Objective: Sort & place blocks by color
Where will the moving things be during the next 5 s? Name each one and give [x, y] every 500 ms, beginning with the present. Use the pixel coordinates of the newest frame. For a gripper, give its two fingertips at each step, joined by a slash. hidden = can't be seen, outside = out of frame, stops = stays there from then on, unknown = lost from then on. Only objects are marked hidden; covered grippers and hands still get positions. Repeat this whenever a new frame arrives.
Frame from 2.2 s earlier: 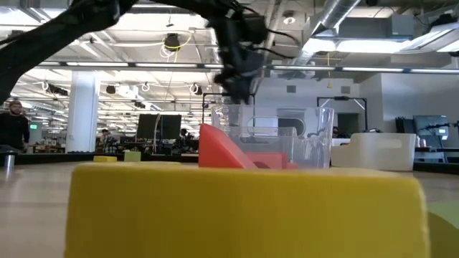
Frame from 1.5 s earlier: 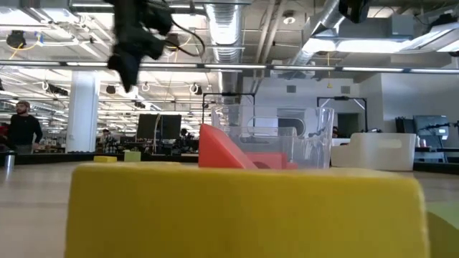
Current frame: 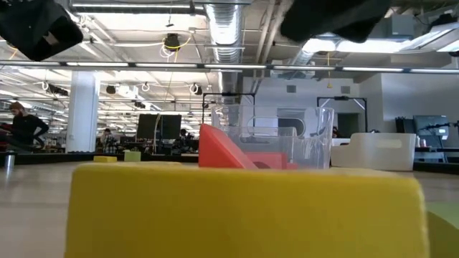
red triangular block: [224, 155] [224, 155] [224, 155] [225, 155] [234, 45] [239, 32] [241, 83] [244, 134] [245, 155] stops
robot's left gripper: [26, 45]/outside [6, 44]/outside [32, 46]/outside [51, 47]/outside [55, 49]/outside [81, 48]/[37, 3] [76, 68]/[54, 25] outside outside outside outside
robot's right gripper: outside/[307, 58] [249, 92]/[266, 144] [263, 220]/[275, 212] [243, 211]/[257, 205] [214, 6]/[222, 35] [226, 52]/[231, 59] [259, 105]/[261, 107] [273, 20]/[271, 36] outside outside/[310, 0] outside/[328, 4]

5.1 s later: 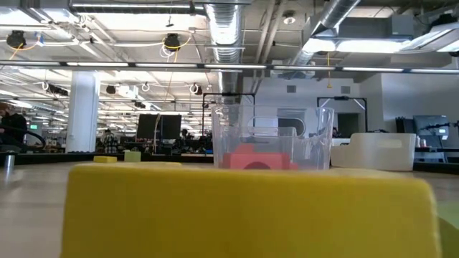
long green block: hidden hidden [261, 41] [305, 82] [336, 100] [348, 106] [354, 104] hidden hidden hidden hidden
robot's left gripper: outside [125, 63]/[129, 52] [257, 47]/[262, 40] [306, 90]/[308, 83] [335, 110]/[338, 104] [352, 111]/[358, 109] [349, 110]/[358, 109] [338, 116]/[352, 117] [298, 92]/[308, 92] [212, 67]/[219, 68] [145, 100]/[153, 102]
robot's right gripper: outside/[332, 6] outside outside/[365, 23] [357, 7]/[361, 35] [343, 24]/[352, 46] [335, 31]/[347, 51] [334, 33]/[345, 53] [331, 36]/[343, 54] [342, 7]/[347, 31] [344, 1]/[345, 26] [336, 15]/[339, 36]

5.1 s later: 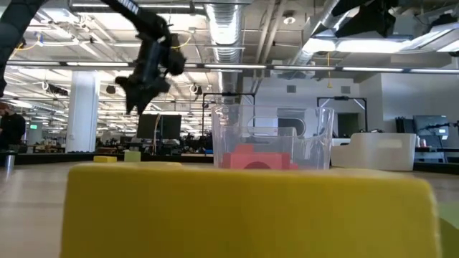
small yellow block: [105, 159] [105, 159] [105, 159] [105, 159] [105, 159] [107, 159] [118, 145] [131, 128] [192, 109] [238, 118] hidden
robot's left gripper: [130, 112]/[139, 114] [100, 138]/[115, 144] [98, 152]/[118, 154] [96, 154]/[115, 155] [98, 162]/[118, 164] [97, 162]/[116, 164] [105, 162]/[113, 163] [113, 144]/[119, 144] [200, 97]/[204, 93] [253, 116]/[256, 110] [233, 110]/[246, 102]
robot's right gripper: [334, 15]/[337, 37] [319, 24]/[327, 43] [323, 26]/[330, 47] [330, 19]/[334, 42] [340, 12]/[342, 38] [346, 11]/[348, 38] [346, 11]/[348, 39] [347, 13]/[349, 39] [340, 15]/[341, 38] [340, 12]/[343, 38] [346, 5]/[348, 34]

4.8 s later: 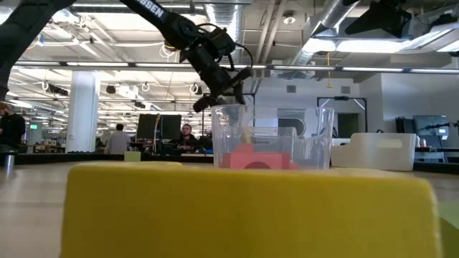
rounded green block: [442, 234] [442, 234] [442, 234] [442, 234] [442, 234] [442, 234] [442, 234] [405, 155] [369, 75] [337, 16] [344, 60]
robot's left gripper: [236, 117]/[246, 111] [226, 91]/[241, 82] [169, 38]/[178, 29] [116, 28]/[107, 2] [105, 64]/[86, 39] [113, 78]/[95, 58] [111, 77]/[90, 57] [108, 77]/[86, 56] [110, 79]/[88, 60] [117, 82]/[104, 64] [125, 89]/[127, 67]
robot's right gripper: [346, 6]/[348, 35] outside/[356, 30] outside/[346, 8] outside outside/[396, 149] [417, 134]/[421, 165] [437, 209]/outside outside [421, 221]/[435, 215] [347, 12]/[355, 19] [344, 67]/[351, 68]

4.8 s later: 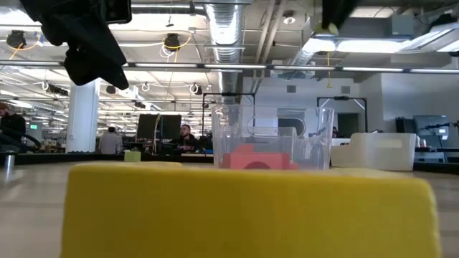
rounded green block: [327, 29] [369, 107] hidden hidden hidden hidden hidden hidden hidden hidden hidden
robot's left gripper: [127, 87]/[124, 68] [134, 90]/[143, 70] [142, 98]/[154, 80] [137, 111]/[148, 103] [125, 126]/[139, 120] [125, 137]/[141, 134] [124, 150]/[143, 150] [127, 152]/[146, 152] [124, 157]/[143, 159] [125, 158]/[139, 159] [129, 158]/[136, 159]
robot's right gripper: [328, 30]/[334, 33] [360, 107]/[367, 107] [358, 130]/[370, 127] [338, 105]/[352, 108] [323, 78]/[337, 90] [327, 84]/[344, 96] [331, 80]/[346, 93] [331, 85]/[346, 96] stops

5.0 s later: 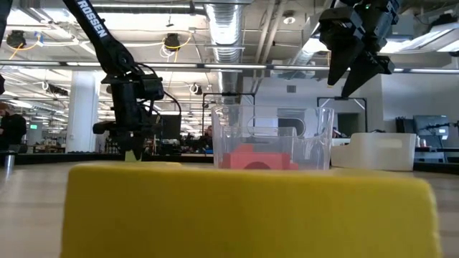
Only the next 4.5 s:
green cube block: [133, 156] [165, 116] [210, 56] [244, 9] [245, 9] [245, 9] [246, 9] [286, 33] [348, 95] hidden
robot's left gripper: [129, 158]/[136, 159] [168, 139]/[175, 136] [239, 44]/[240, 32] [247, 16]/[246, 3] [247, 15]/[247, 2] [248, 17]/[247, 4] [248, 15]/[247, 2] [242, 38]/[242, 15] [226, 84]/[234, 63] [228, 78]/[235, 54]
robot's right gripper: [330, 86]/[344, 97] [332, 70]/[345, 84] outside/[302, 16] outside [249, 4]/[255, 13] [242, 9]/[249, 18] [237, 15]/[242, 20] [277, 36]/[281, 39] [350, 113]/[358, 111] [355, 132]/[374, 127]

